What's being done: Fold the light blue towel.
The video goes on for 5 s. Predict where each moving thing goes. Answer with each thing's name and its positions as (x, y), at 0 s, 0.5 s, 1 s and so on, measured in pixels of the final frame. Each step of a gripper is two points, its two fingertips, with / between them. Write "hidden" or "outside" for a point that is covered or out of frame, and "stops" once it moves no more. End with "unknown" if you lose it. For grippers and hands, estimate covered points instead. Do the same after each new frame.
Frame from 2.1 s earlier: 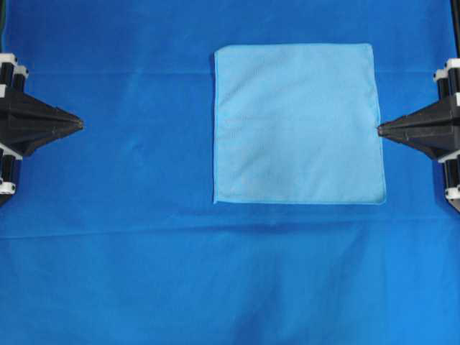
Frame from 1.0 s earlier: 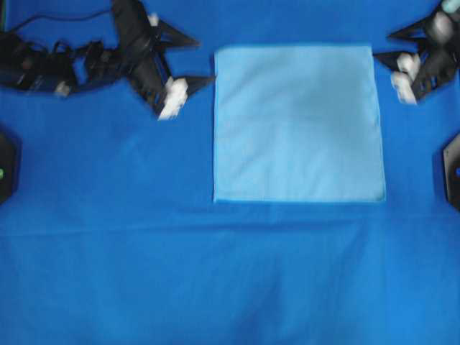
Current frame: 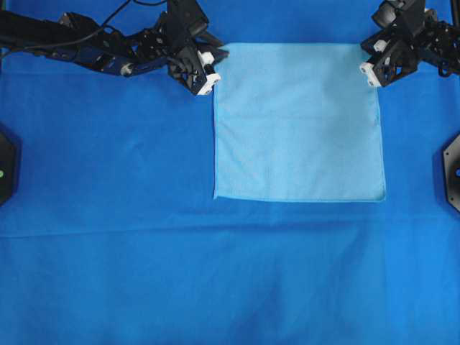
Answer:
light blue towel: (298, 123) (298, 122) (300, 122) (299, 141) (298, 158) (298, 163) stops
robot's left gripper: (224, 44)/(230, 55) (228, 50)/(229, 53) (233, 50)/(235, 53) (220, 104)/(221, 107) (224, 176)/(224, 180) (226, 184)/(226, 188) (226, 165)/(224, 202) (226, 146)/(224, 184) (230, 130)/(231, 165) (228, 119)/(231, 152) (227, 141)/(228, 147)
robot's right gripper: (360, 47)/(370, 38) (363, 44)/(372, 35) (373, 37)/(382, 28) (370, 91)/(378, 81) (375, 156)/(381, 145) (376, 172)/(381, 162) (369, 176)/(377, 159) (365, 159)/(381, 123) (365, 142)/(384, 109) (361, 135)/(381, 103) (364, 128)/(372, 115)

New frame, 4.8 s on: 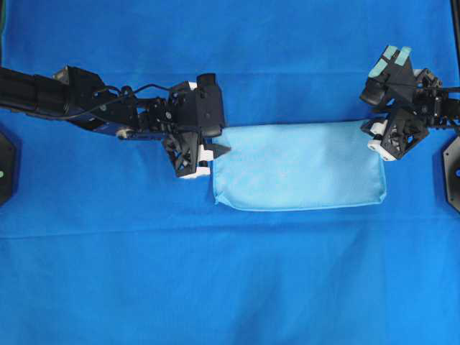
light blue towel: (298, 166) (300, 165) (302, 147) (300, 134) (298, 128) (292, 120) (305, 112) (351, 121) (336, 124) (289, 127) (277, 129)
robot's left gripper: (228, 125)/(230, 149) (227, 143)/(227, 146) (228, 131)/(228, 134) (226, 121)/(226, 125) (230, 140)/(230, 144) (264, 185)/(263, 189) (292, 188)/(291, 192) (369, 200)/(368, 204) (347, 199)/(347, 203) (271, 194)/(271, 198) (264, 194)/(265, 207)
robot's right gripper: (359, 133)/(377, 103) (365, 127)/(371, 117) (375, 106)/(382, 95) (392, 101)/(399, 88) (365, 87)/(373, 75) (307, 22)/(315, 10) (293, 12)/outside (353, 25)/(362, 12) (320, 34)/(329, 22) (256, 40)/(262, 28) (245, 46)/(251, 33)

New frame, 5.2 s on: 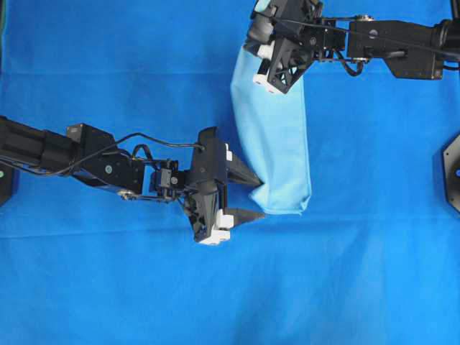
light blue towel: (273, 129) (264, 133) (264, 133) (264, 133) (264, 133) (264, 133) (264, 133) (264, 133) (265, 130) (265, 126) (265, 122)
robot's left gripper: (264, 187)/(264, 217) (229, 189)/(227, 236) (172, 127)/(172, 176) (144, 106)/(145, 155) (147, 107)/(148, 156) (202, 69)/(213, 112) (223, 47)/(240, 82) (227, 47)/(244, 77) (239, 64)/(240, 67) (244, 54)/(246, 57) (242, 44)/(243, 47)
robot's right gripper: (241, 51)/(249, 31) (248, 62)/(264, 24) (296, 86)/(309, 43) (328, 113)/(336, 70) (327, 114)/(335, 70) (305, 82)/(321, 45) (293, 67)/(310, 35) (284, 71)/(300, 41) (288, 65)/(294, 54) (295, 55)/(301, 44) (298, 46)/(304, 34)

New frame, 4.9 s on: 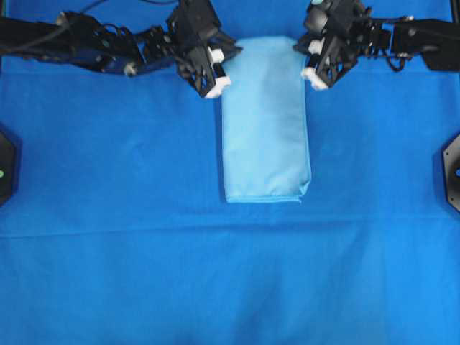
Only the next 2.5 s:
light blue towel: (265, 121) (266, 126) (265, 148) (263, 156) stops
robot's left gripper: (242, 46)/(243, 49) (245, 64)/(246, 68) (234, 138)/(234, 142) (234, 177)/(234, 181) (235, 169)/(232, 192) (223, 176)/(218, 203)
robot's right gripper: (295, 49)/(302, 38) (307, 66)/(313, 53) (307, 126)/(312, 113) (301, 166)/(305, 153) (292, 184)/(302, 149) (304, 183)/(314, 142)

